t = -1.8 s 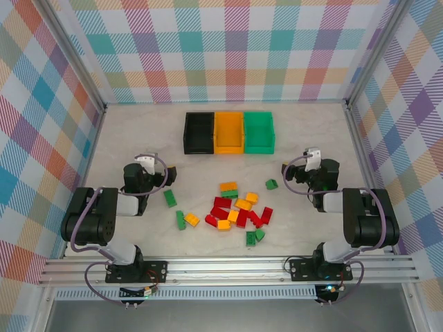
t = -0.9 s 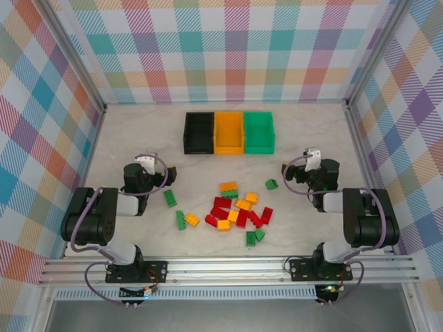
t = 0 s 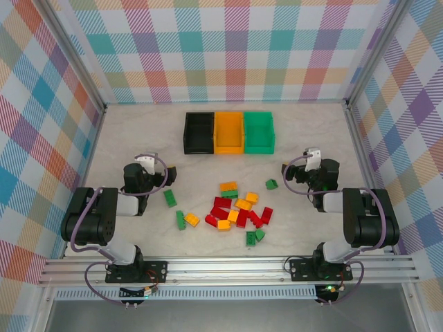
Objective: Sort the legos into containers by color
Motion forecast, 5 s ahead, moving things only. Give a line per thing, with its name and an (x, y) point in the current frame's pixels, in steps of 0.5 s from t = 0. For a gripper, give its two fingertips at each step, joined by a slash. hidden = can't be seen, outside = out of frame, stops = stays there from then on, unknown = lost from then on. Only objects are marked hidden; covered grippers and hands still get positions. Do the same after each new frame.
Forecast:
orange rectangular brick: (228, 186) (228, 186) (228, 186) (228, 186) (228, 186) (226, 186) (222, 186) hidden (195, 142) hidden (195, 142)
robot's left gripper: (151, 164)/(172, 166) (150, 164)/(172, 166) (142, 152)/(165, 151) (171, 167)/(185, 156) (207, 181)/(229, 180) (216, 187)/(236, 189) (217, 186)/(232, 188) (200, 147)/(216, 147) (189, 126)/(210, 123) (181, 134)/(203, 133) (169, 146)/(191, 145)
robot's right gripper: (285, 163)/(306, 160) (289, 158)/(311, 155) (290, 147)/(309, 152) (253, 170)/(272, 171) (254, 171)/(275, 172) (259, 168)/(281, 170) (259, 168)/(281, 170) (259, 169)/(281, 170) (259, 169)/(281, 171) (258, 171)/(280, 172) (246, 176)/(266, 175)

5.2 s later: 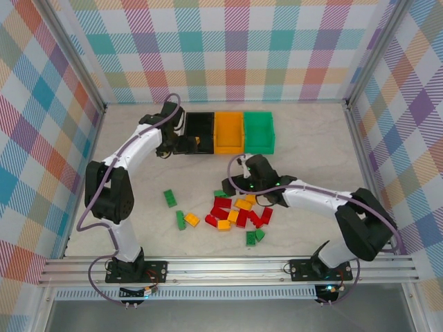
long green brick: (222, 193) hidden hidden hidden (208, 182) (208, 182) hidden hidden (226, 131) stops
robot's right gripper: (226, 184)/(246, 178) (211, 197)/(230, 189) (216, 199)/(230, 193) (210, 196)/(225, 189) (216, 197)/(223, 193) (205, 187)/(216, 179) (206, 188)/(210, 184) (226, 159)/(230, 157) (226, 130)/(237, 129) (224, 174)/(237, 169) (224, 202)/(235, 194)

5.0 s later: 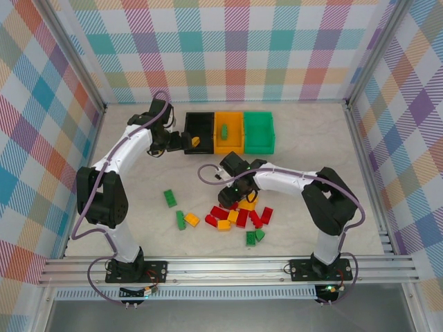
long red brick: (228, 204) (228, 204) (228, 202) (227, 199) (226, 195) hidden hidden hidden (251, 132) stops
small green brick: hidden hidden hidden hidden (271, 184) (271, 184) (271, 184) (271, 184) (271, 184) (271, 184) (262, 173)
robot's right gripper: (224, 202)/(235, 194) (225, 206)/(235, 198) (220, 200)/(231, 193) (224, 192)/(237, 187) (222, 196)/(234, 190) (227, 194)/(233, 191) (244, 153)/(251, 152) (249, 138)/(262, 138) (262, 173)/(276, 172) (263, 183)/(276, 183) (265, 182)/(274, 182)

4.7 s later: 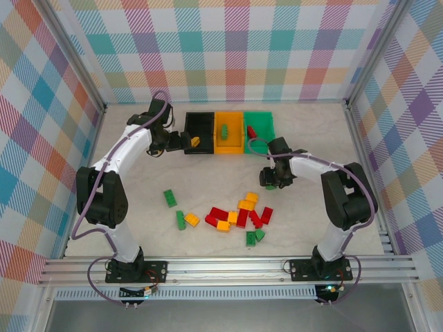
small green brick: (271, 184) (257, 168) (243, 152) (232, 140) stops
robot's left gripper: (164, 150)/(185, 146) (164, 150)/(185, 146) (164, 150)/(185, 146) (164, 150)/(186, 146) (165, 150)/(186, 146) (167, 151)/(188, 147) (184, 155)/(204, 154) (221, 175)/(241, 180) (237, 195)/(256, 202) (240, 191)/(259, 198) (243, 194)/(255, 199)
robot's right gripper: (264, 183)/(276, 183) (263, 182)/(271, 182) (242, 148)/(249, 148) (227, 126)/(238, 126) (232, 160)/(245, 159) (236, 179)/(248, 176) (243, 168)/(258, 167) (259, 163)/(273, 167) (265, 163)/(278, 168) stops

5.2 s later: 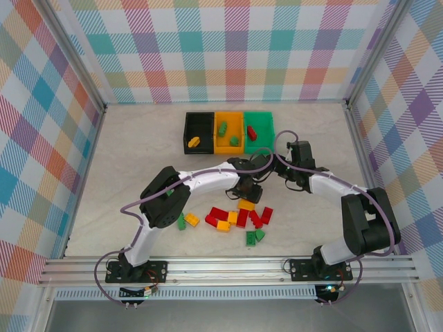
robot's left gripper: (244, 194)/(254, 199) (240, 184)/(249, 187) (203, 141)/(213, 140) (191, 124)/(206, 122) (204, 158)/(220, 158) (231, 185)/(246, 190) (247, 204)/(260, 214) (250, 211)/(262, 223) (249, 210)/(260, 225) (248, 209)/(259, 223) (248, 206)/(258, 217)
robot's right gripper: (266, 162)/(279, 168) (266, 162)/(279, 168) (264, 164)/(277, 170) (262, 166)/(273, 173) (260, 167)/(272, 174) (261, 167)/(272, 174) (262, 167)/(273, 174) stops

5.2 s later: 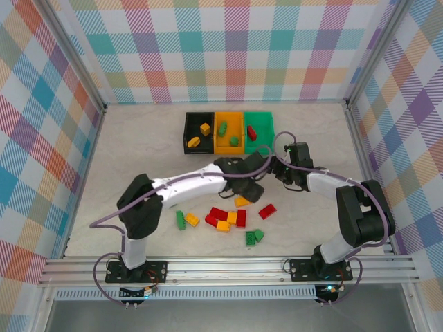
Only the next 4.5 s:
robot's left gripper: (242, 185)/(255, 193) (243, 148)/(257, 151) (248, 124)/(263, 125) (237, 145)/(256, 146) (228, 177)/(246, 182) (237, 192)/(252, 205) (237, 193)/(248, 206) (241, 199)/(246, 205) (235, 190)/(240, 194) (206, 146)/(213, 147)

